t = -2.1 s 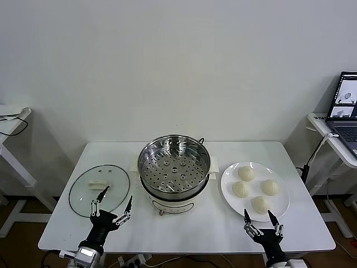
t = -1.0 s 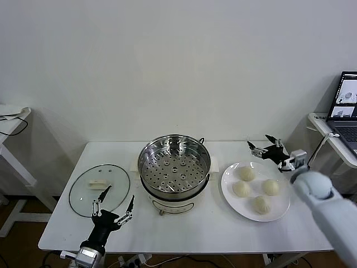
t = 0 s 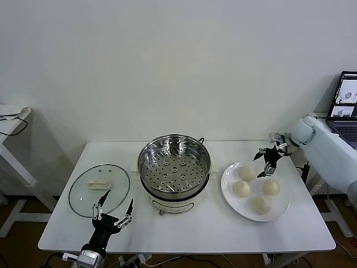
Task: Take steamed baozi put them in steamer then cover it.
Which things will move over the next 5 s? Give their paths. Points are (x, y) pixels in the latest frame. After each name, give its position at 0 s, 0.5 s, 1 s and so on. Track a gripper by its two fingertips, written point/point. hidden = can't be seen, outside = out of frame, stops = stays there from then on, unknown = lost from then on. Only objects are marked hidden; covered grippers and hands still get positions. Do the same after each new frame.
white baozi: (247, 174) (247, 174) (247, 174) (245, 170) (230, 148) (202, 150) (178, 152) (175, 154) stops
robot's right gripper: (256, 161)/(260, 178) (251, 164)/(255, 181) (249, 166)/(253, 181) (247, 158)/(252, 171) (211, 135)/(223, 146) (181, 144)/(197, 149) (170, 151)/(186, 155) (169, 147)/(187, 153) (207, 137)/(221, 152) (241, 164)/(248, 182) (245, 179)/(249, 197)

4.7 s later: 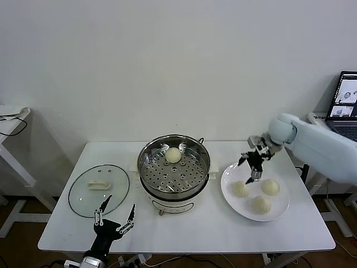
white baozi: (242, 189) (242, 189) (240, 189) (218, 177) (196, 166) (173, 159) (159, 167) (156, 169) stops
robot's right gripper: (245, 173)/(251, 191) (244, 180)/(247, 198) (243, 182)/(246, 195) (236, 156)/(241, 169) (199, 148)/(207, 160) (167, 155)/(173, 167) (157, 160)/(163, 175) (168, 153)/(177, 170) (230, 147)/(240, 165) (257, 180)/(265, 199) (261, 193)/(268, 212)

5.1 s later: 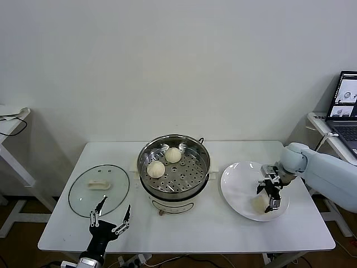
white baozi: (261, 204) (261, 202) (244, 164) (201, 154) (182, 170) (178, 179) (176, 181) stops
robot's left gripper: (105, 197)/(130, 205) (104, 197)/(128, 205) (105, 194)/(129, 203) (105, 194)/(129, 203) (103, 193)/(128, 201) (100, 192)/(125, 200) (99, 192)/(124, 199) (97, 191)/(123, 199) (98, 191)/(124, 199) (98, 194)/(123, 202) (94, 195)/(120, 203)
robot's right gripper: (260, 193)/(268, 212) (261, 192)/(267, 206) (235, 149)/(244, 162) (187, 147)/(205, 154) (174, 172)/(192, 171) (171, 180)/(189, 177) (167, 181)/(189, 177) (185, 146)/(206, 153) (251, 141)/(261, 159) (270, 168)/(275, 186) (272, 177)/(275, 194)

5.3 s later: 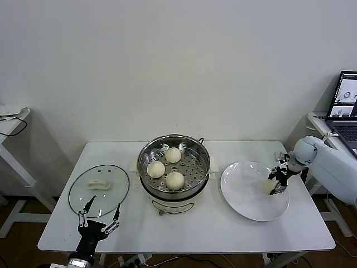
white baozi: (271, 187) (248, 165) (226, 143) (210, 151) (193, 158) (191, 164) stops
robot's left gripper: (94, 196)/(119, 204) (94, 195)/(119, 203) (96, 194)/(121, 202) (96, 194)/(121, 202) (94, 194)/(120, 202) (94, 194)/(119, 201) (93, 193)/(119, 200) (89, 184)/(114, 192) (87, 173)/(111, 183) (95, 177)/(106, 190) (97, 179)/(100, 191)
robot's right gripper: (272, 180)/(274, 194) (266, 164)/(270, 177) (223, 136)/(229, 150) (197, 144)/(205, 157) (192, 152)/(199, 164) (190, 156)/(198, 170) (189, 150)/(199, 167) (174, 113)/(175, 135) (228, 92)/(209, 105) (270, 140)/(248, 142) (273, 163)/(251, 162)

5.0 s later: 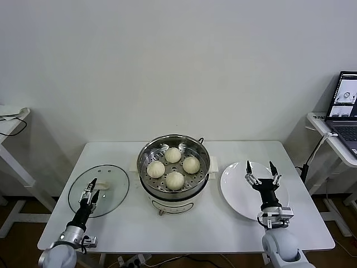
glass lid with white handle: (99, 190) (99, 190) (99, 190) (99, 190) (98, 190) (92, 186) (85, 165) (124, 159) (162, 153) (174, 156) (175, 159)
robot's left gripper: (97, 179)/(100, 191) (97, 174)/(99, 186) (97, 170)/(100, 182) (98, 169)/(100, 180) (99, 173)/(100, 177) (95, 172)/(96, 174) (75, 144)/(77, 146) (117, 120)/(119, 122) (160, 125)/(162, 128) (174, 133)/(174, 135) (175, 137)/(175, 140)
robot's right gripper: (273, 163)/(251, 162) (272, 172)/(250, 170) (271, 174)/(249, 173) (269, 176)/(247, 175) (268, 176)/(246, 175) (266, 179)/(244, 178) (267, 178)/(245, 177) (270, 178)/(247, 177) (272, 177)/(249, 175) stops

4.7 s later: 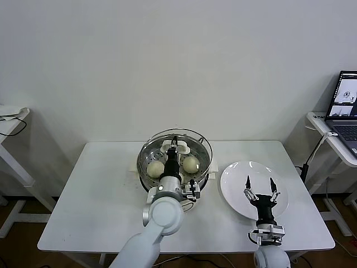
robot's left gripper: (175, 135)/(176, 138) (176, 139)/(176, 141) (175, 140)/(175, 142) (174, 141)/(174, 143) (175, 143)/(175, 146) (172, 139)/(173, 151) (154, 141)/(161, 158) (118, 145)/(139, 159) (100, 161)/(123, 168) (95, 168)/(119, 174) (95, 171)/(119, 177)
robot's right gripper: (273, 178)/(251, 176) (273, 178)/(251, 175) (273, 178)/(251, 175) (272, 177)/(250, 175) (272, 177)/(250, 175) (273, 176)/(251, 174) (274, 175)/(251, 172) (276, 178)/(253, 175) (274, 183)/(251, 180) (274, 186)/(252, 182) (274, 187)/(251, 184)

